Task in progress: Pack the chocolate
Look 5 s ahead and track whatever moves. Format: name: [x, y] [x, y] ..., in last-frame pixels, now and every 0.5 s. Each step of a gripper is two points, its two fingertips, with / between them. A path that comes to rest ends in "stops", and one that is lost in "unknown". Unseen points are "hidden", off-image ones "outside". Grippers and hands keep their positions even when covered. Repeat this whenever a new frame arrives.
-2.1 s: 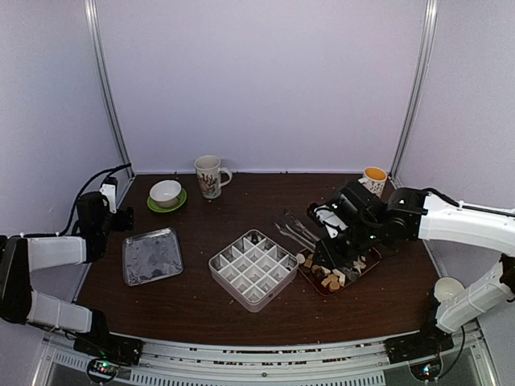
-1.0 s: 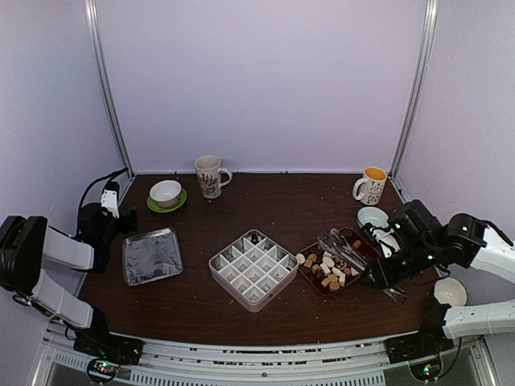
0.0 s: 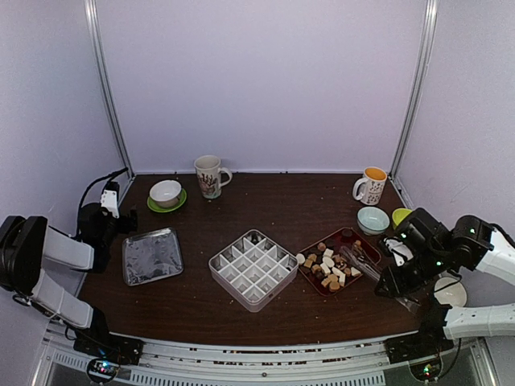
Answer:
metal tongs: [377, 277] [383, 275] [382, 268] [384, 266] [384, 270] [384, 273] [382, 269] [373, 253] [336, 243] [302, 240] [279, 252]
small white chocolate: hidden [359, 264] [359, 264] [359, 264] [359, 264] [359, 264] [358, 259] [344, 233] [301, 221] [262, 216] [241, 232]
robot's right gripper: [377, 292]/[386, 289] [382, 290]/[392, 288] [380, 282]/[390, 280] [383, 278]/[394, 276] [382, 278]/[393, 278] [381, 285]/[391, 285] [382, 278]/[388, 278] [376, 264]/[380, 265] [345, 257]/[348, 257] [299, 255]/[303, 254] [281, 269]/[285, 268]

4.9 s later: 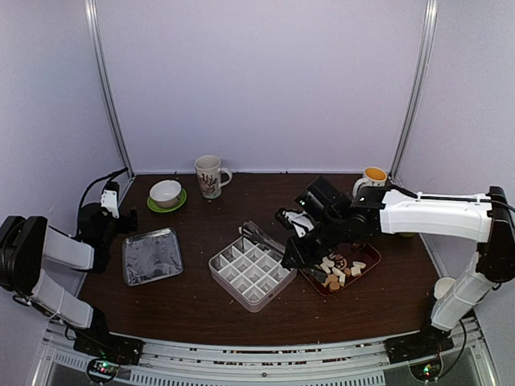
metal tongs: [280, 251] [278, 254] [275, 252] [286, 248] [307, 243] [346, 254] [370, 261] [378, 269] [382, 276] [384, 279] [386, 280]
robot's right gripper: [284, 264]/[287, 263] [279, 270]/[285, 268] [275, 269]/[284, 265] [276, 263]/[286, 258] [301, 252]/[311, 247] [350, 275]/[360, 270] [372, 274]/[382, 272] [378, 283]/[388, 282] [378, 288]/[389, 286] [384, 291]/[395, 289] [389, 292]/[400, 289]

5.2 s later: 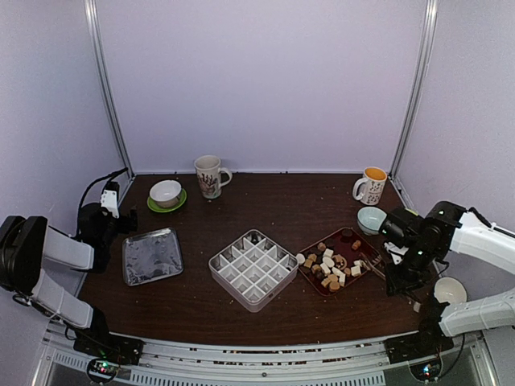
metal tongs: [387, 280] [383, 281] [379, 281] [380, 281] [377, 282] [358, 256] [321, 251] [290, 263] [285, 269] [285, 265] [291, 257]
white chocolate piece: [360, 265] [359, 264] [360, 265] [360, 265] [360, 266] [334, 227] [292, 220] [257, 234] hidden hidden hidden
robot's right gripper: [389, 293]/[400, 290] [381, 293]/[393, 290] [379, 293]/[388, 290] [381, 294]/[390, 291] [379, 297]/[385, 295] [360, 269]/[364, 268] [322, 268]/[326, 267] [290, 281]/[294, 279] [287, 285]/[293, 282] [286, 285]/[295, 281] [292, 272]/[300, 267]

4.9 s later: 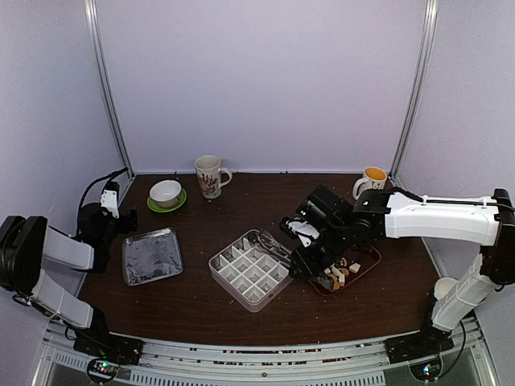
metal tongs: [288, 259] [313, 247] [344, 250] [363, 260] [367, 268] [371, 276] [370, 278] [367, 276] [363, 273] [359, 264] [329, 258]
light brown chocolate: hidden hidden [338, 258] [338, 258] [338, 258] [338, 258] [338, 258] [338, 257] [338, 256] [333, 240] [292, 236]
robot's right gripper: [291, 275]/[299, 270] [314, 264]/[322, 259] [341, 266]/[350, 263] [361, 275]/[371, 272] [373, 290]/[383, 287] [370, 292]/[380, 289] [366, 292]/[375, 289] [359, 289]/[368, 287] [360, 290]/[367, 289] [360, 276]/[366, 275] [333, 274]/[338, 272]

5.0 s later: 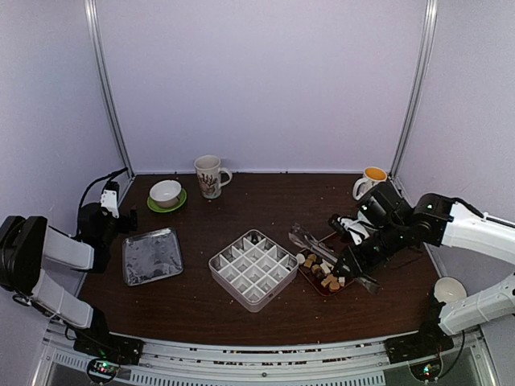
metal tongs: [331, 257] [308, 275] [306, 272] [314, 268] [339, 262] [364, 257] [361, 262] [357, 263] stops
light brown chocolate: [294, 235] [267, 256] hidden hidden hidden hidden hidden hidden hidden hidden hidden
robot's right gripper: [333, 274]/[338, 272] [312, 291]/[316, 288] [308, 291]/[315, 285] [312, 275]/[319, 270] [333, 265]/[340, 262] [363, 269]/[371, 267] [357, 277]/[366, 275] [353, 277]/[363, 276] [350, 280]/[359, 278] [355, 272]/[364, 270] [352, 277]/[361, 274]

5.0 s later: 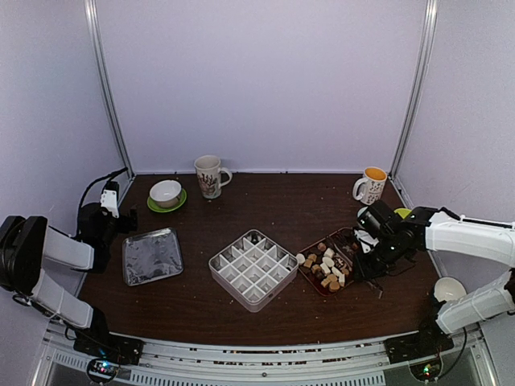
metal tongs: [354, 264] [350, 261] [352, 258] [359, 256] [359, 256] [359, 252] [359, 248] [360, 244] [358, 249] [356, 256] [360, 260]
robot's right gripper: [352, 277]/[361, 275] [348, 275]/[358, 273] [348, 272]/[358, 270] [357, 268]/[368, 267] [358, 267]/[371, 265] [355, 270]/[367, 268] [356, 269]/[364, 268] [357, 257]/[363, 256] [355, 259]/[364, 257] [355, 268]/[366, 266] [358, 272]/[367, 271]

